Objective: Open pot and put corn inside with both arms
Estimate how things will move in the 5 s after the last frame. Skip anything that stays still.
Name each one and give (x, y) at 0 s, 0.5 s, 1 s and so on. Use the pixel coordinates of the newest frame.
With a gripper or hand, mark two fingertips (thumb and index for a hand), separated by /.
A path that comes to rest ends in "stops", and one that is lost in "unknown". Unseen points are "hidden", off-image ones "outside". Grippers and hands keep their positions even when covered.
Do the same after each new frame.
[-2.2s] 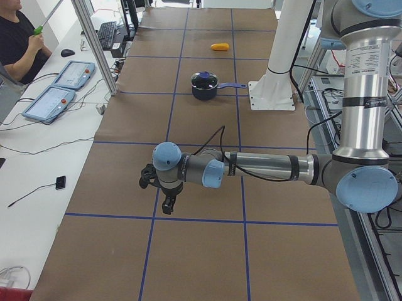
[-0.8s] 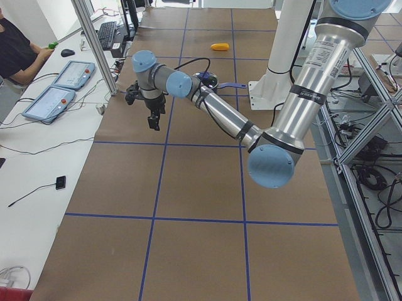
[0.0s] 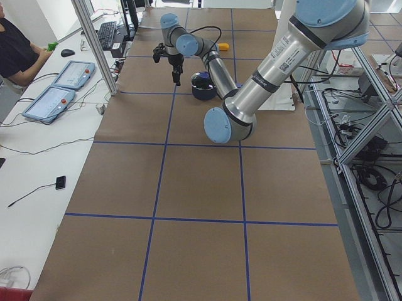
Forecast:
glass lid with blue knob: (204, 80) (204, 80) (204, 80) (204, 80) (204, 80) (204, 80) (204, 77) (198, 76) (190, 76) (185, 81) (180, 86)
human hand (bare wrist) on the left: (48, 49)/(53, 50) (57, 43)/(61, 43) (65, 37)/(69, 36) (68, 33)/(72, 31) (57, 33)/(59, 31) (46, 33)/(45, 30) (44, 33)/(42, 29) (43, 28)/(43, 25) (39, 23)/(41, 20) (28, 20)/(28, 16) (17, 17)/(15, 12)
human hand (wristwatch) on the right: outside outside outside outside outside (38, 25)/(41, 24) (38, 21)/(41, 21) (38, 18)/(41, 18) (35, 16)/(38, 15) (25, 13)/(26, 10) (14, 9)/(15, 4)
robot's left gripper: (180, 85)/(182, 73) (192, 74)/(194, 64) (198, 73)/(200, 64) (200, 77)/(202, 68) (203, 81)/(205, 72) (204, 81)/(206, 73) (204, 79)/(206, 72) (199, 73)/(200, 66) (189, 77)/(191, 70) (183, 84)/(185, 77) (179, 86)/(182, 79)
robot's right gripper: (200, 10)/(200, 6) (206, 26)/(206, 21) (209, 35)/(209, 30) (212, 38)/(211, 32) (213, 39)/(212, 34) (213, 40)/(212, 35) (214, 42)/(213, 36) (218, 46)/(216, 40) (220, 47)/(218, 41) (223, 48)/(220, 42) (224, 51)/(222, 45)

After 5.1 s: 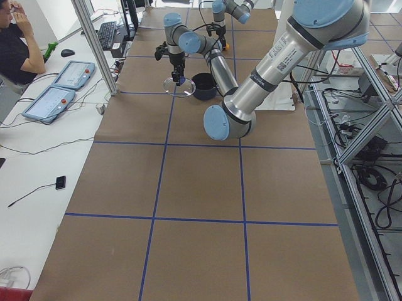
glass lid with blue knob: (179, 87) (178, 92) (177, 101) (177, 117) (177, 133) (177, 145) (179, 155) (182, 160) (185, 166) stops
yellow corn cob: (220, 47) (220, 47) (217, 49) (210, 53) (203, 58) (202, 66) (204, 78) (205, 82) (205, 87) stops
human hand (bare wrist) on the left: (15, 17)/(13, 11) (34, 23)/(36, 20) (49, 30)/(54, 30) (58, 38)/(63, 38) (68, 47)/(72, 47) (71, 50)/(76, 51) stops
human hand (wristwatch) on the right: (13, 9)/(13, 4) (27, 15)/(30, 13) (45, 19)/(49, 20) (69, 23)/(75, 23) (93, 27)/(100, 25) (96, 34)/(103, 32) (86, 44)/(93, 42) stops
robot's left gripper: (178, 86)/(182, 79) (176, 90)/(180, 83) (176, 99)/(180, 92) (175, 115)/(180, 107) (174, 132)/(180, 125) (174, 149)/(181, 140) (176, 156)/(182, 147) (180, 163)/(186, 153) (180, 165)/(187, 153) (167, 165)/(175, 150) (156, 185)/(166, 168)
robot's right gripper: (224, 51)/(222, 45) (224, 50)/(222, 48) (218, 50)/(217, 48) (207, 50)/(206, 48) (205, 57)/(204, 54) (203, 72)/(202, 70) (208, 78)/(207, 76) (211, 77)/(208, 72) (203, 69)/(200, 64) (186, 54)/(185, 47) (182, 36)/(182, 28)

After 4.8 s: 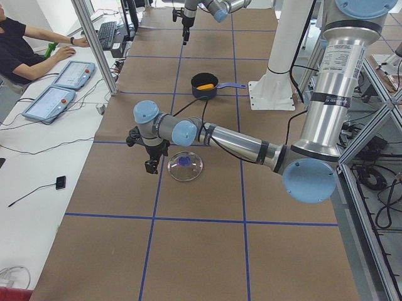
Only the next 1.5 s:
robot's left gripper: (155, 174)/(165, 157) (162, 197)/(172, 179) (164, 202)/(173, 183) (163, 202)/(173, 184)
robot's right gripper: (184, 45)/(184, 37) (181, 20)/(181, 13) (192, 9)/(194, 2) (202, 7)/(203, 1)

